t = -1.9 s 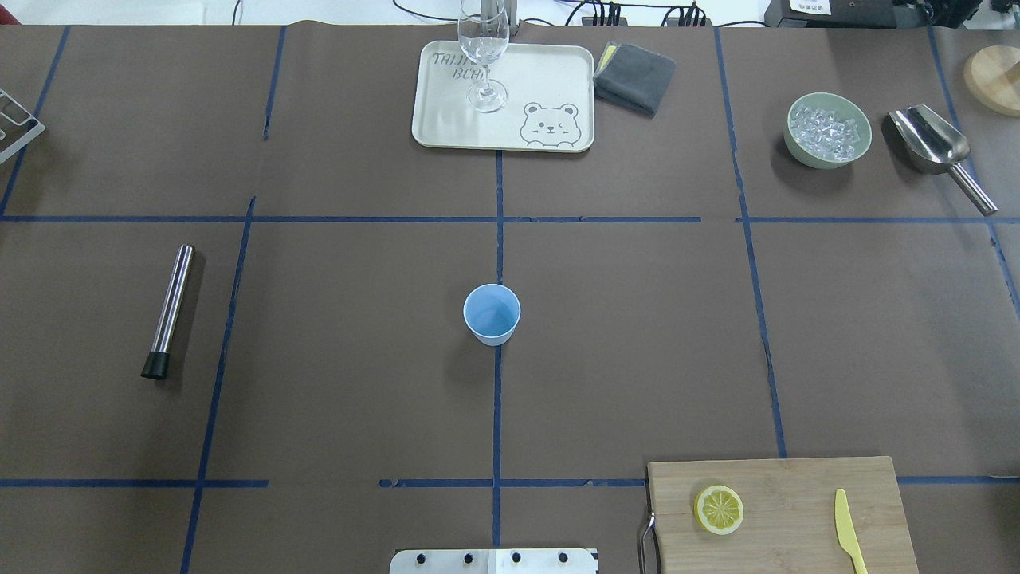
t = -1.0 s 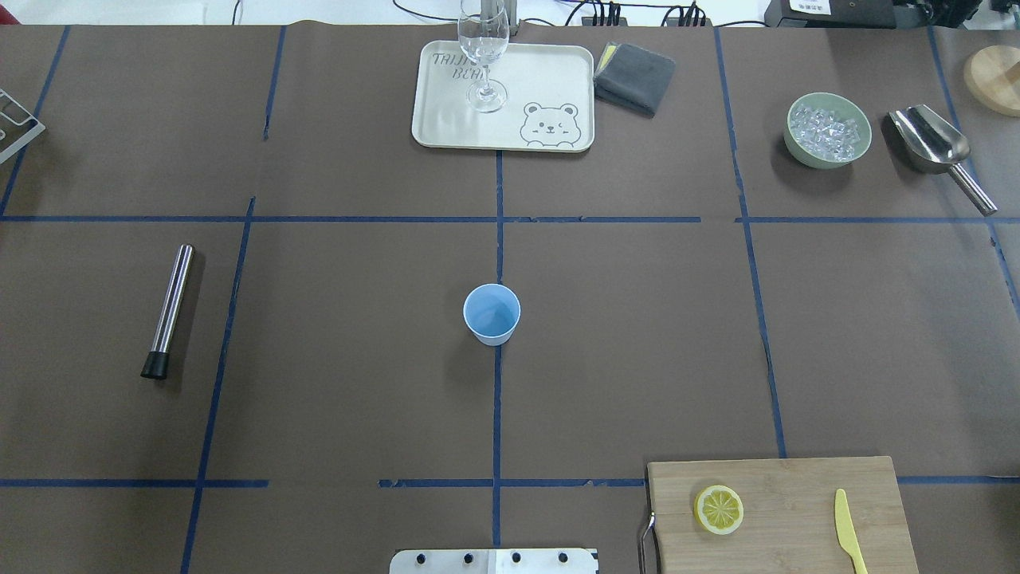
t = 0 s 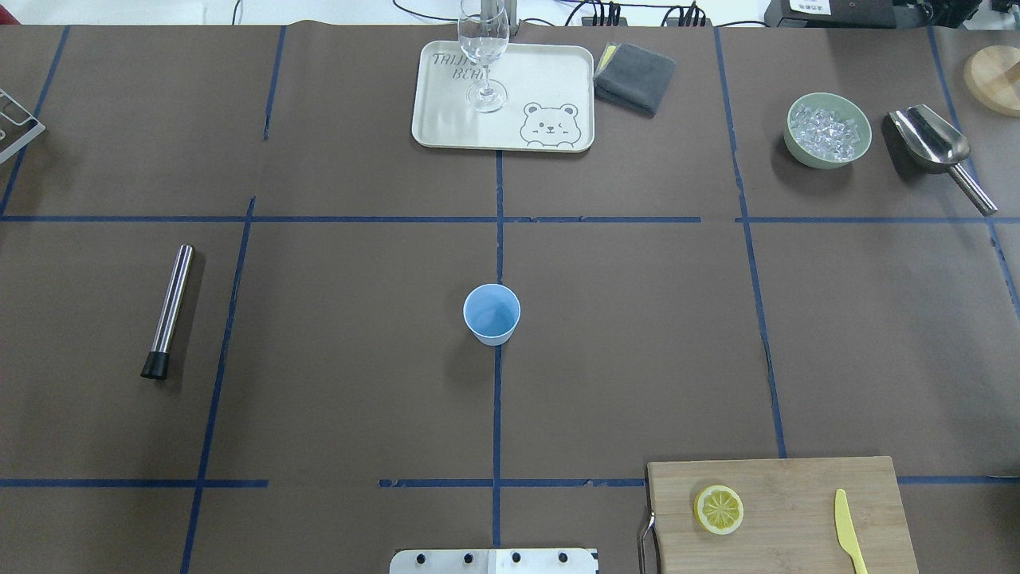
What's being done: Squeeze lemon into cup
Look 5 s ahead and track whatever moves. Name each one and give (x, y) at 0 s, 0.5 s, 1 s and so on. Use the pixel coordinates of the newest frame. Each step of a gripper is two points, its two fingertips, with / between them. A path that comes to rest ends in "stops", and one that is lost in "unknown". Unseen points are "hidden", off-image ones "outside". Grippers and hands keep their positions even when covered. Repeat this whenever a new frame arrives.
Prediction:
robot's right gripper: outside (949, 277)/(1005, 260) (813, 356)/(876, 348) (727, 442)/(793, 437) (682, 476)/(748, 468) (678, 485)/(742, 476) (681, 497)/(741, 488) (687, 498)/(740, 490) (687, 505)/(741, 497) (687, 510)/(737, 501) (688, 507)/(731, 500)

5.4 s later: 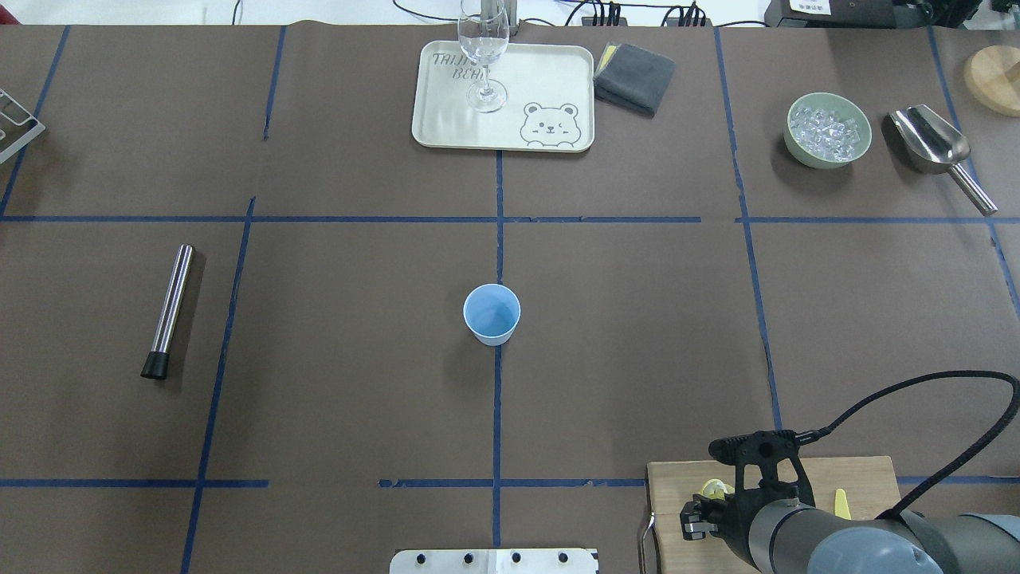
lemon slice: (717, 502) (712, 487) (696, 463) hidden hidden hidden (492, 316) hidden hidden (494, 320) (494, 320)
robot's right gripper: (694, 503)/(716, 499) (694, 488)/(712, 486) (677, 466)/(691, 465) (594, 402)/(609, 402) (510, 338)/(524, 339) (486, 321)/(499, 321) (489, 309)/(502, 309) (478, 308)/(514, 307) (463, 306)/(529, 305) (486, 263)/(554, 258) (611, 172)/(678, 159)

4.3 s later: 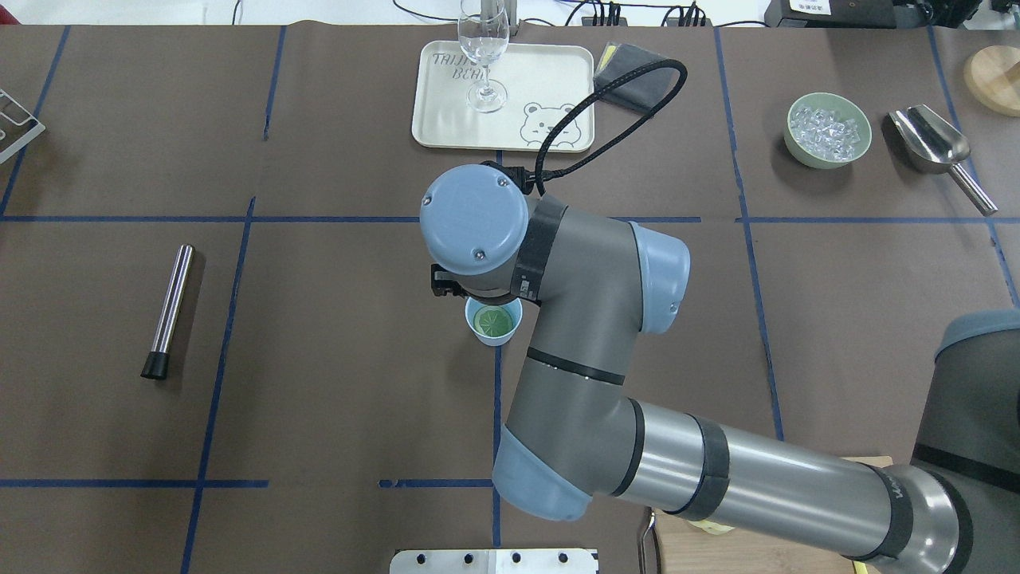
steel muddler with black tip: (169, 314) (169, 314) (169, 314) (169, 314) (169, 314) (169, 314) (169, 314) (167, 314) (163, 310) (165, 291) (176, 226)
robot's left gripper: outside outside outside outside (47, 168)/(100, 187) (116, 231)/(162, 235) (150, 259)/(190, 264) (163, 271)/(199, 276) (172, 268)/(188, 270) (176, 254)/(192, 257) (199, 174)/(215, 183)
robot's right gripper: (468, 292)/(535, 290) (532, 219)/(600, 211) (725, 132)/(789, 114) (987, 155)/outside outside outside outside outside outside outside outside

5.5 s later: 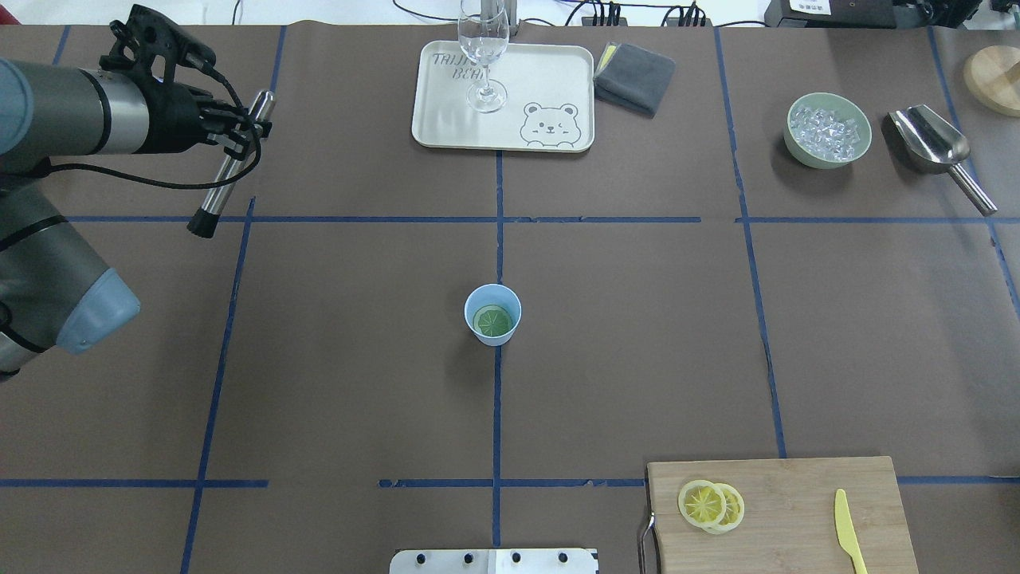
steel muddler with black tip: (233, 164) (330, 137) (411, 163) (471, 206) (486, 242) (488, 255) (489, 270) (486, 228) (475, 191) (423, 153) (305, 153)
robot's left gripper: (268, 100)/(283, 113) (349, 85)/(362, 102) (417, 116)/(427, 137) (478, 166)/(489, 185) (489, 206)/(500, 224) (490, 217)/(502, 235) (492, 235)/(503, 252) (486, 186)/(498, 203) (474, 121)/(489, 137) (441, 89)/(456, 105) (326, 101)/(343, 114)

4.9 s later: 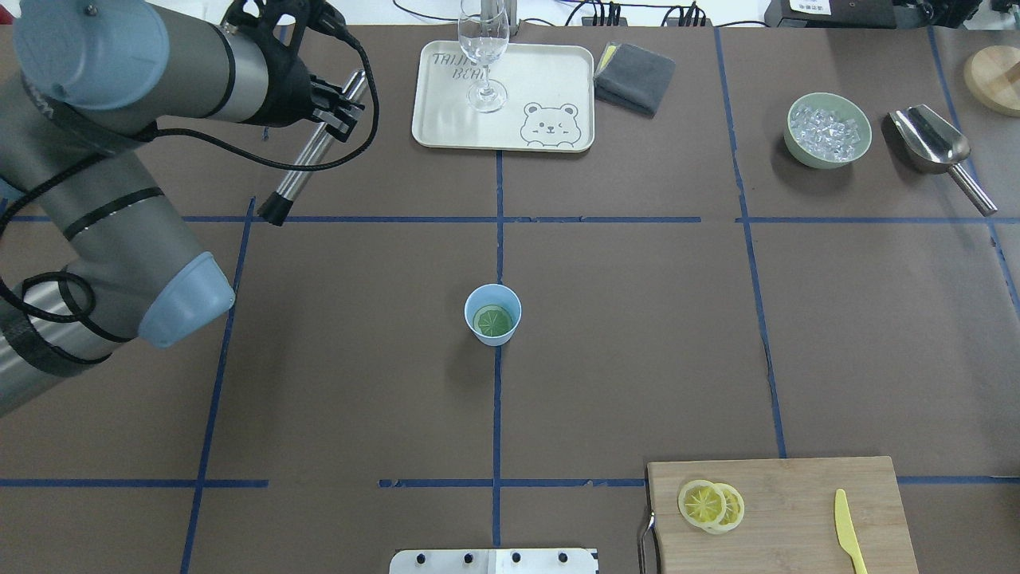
steel muddler with black tip: (316, 150) (220, 187) (177, 241) (181, 257) (188, 289) (191, 306) (181, 311) stops
robot's left gripper: (339, 100)/(355, 113) (239, 138)/(258, 146) (184, 192)/(204, 195) (166, 218)/(186, 219) (186, 250)/(205, 251) (194, 261)/(213, 263) (185, 264)/(204, 267) (167, 259)/(218, 268) (86, 181)/(151, 202) outside outside

